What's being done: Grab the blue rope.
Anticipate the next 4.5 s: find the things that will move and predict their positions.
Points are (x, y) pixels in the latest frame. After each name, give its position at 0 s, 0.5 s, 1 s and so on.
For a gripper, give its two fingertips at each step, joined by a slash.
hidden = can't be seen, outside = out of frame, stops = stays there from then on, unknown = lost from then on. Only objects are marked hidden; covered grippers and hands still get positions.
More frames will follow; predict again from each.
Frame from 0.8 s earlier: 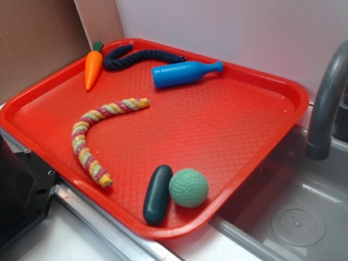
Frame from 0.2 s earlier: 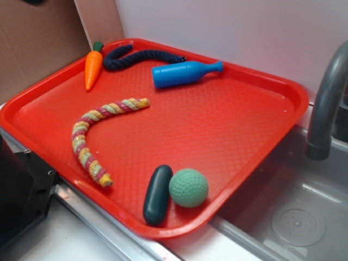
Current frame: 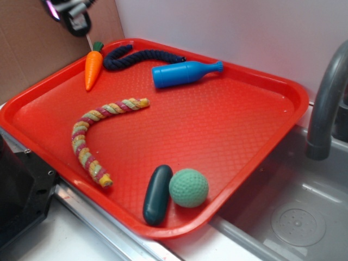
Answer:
dark blue rope: (136, 57) (136, 57) (136, 57) (136, 57) (136, 57) (136, 57) (136, 59) (137, 61) (121, 57) (110, 39)
robot's right gripper: (68, 22)/(86, 33) (125, 48)/(139, 65) (119, 43)/(132, 59) (121, 54)/(131, 68) (122, 57)/(130, 72) (118, 57)/(126, 72) (123, 64)/(132, 77) (127, 71)/(132, 79) (116, 67)/(121, 72) (92, 27)/(102, 33)

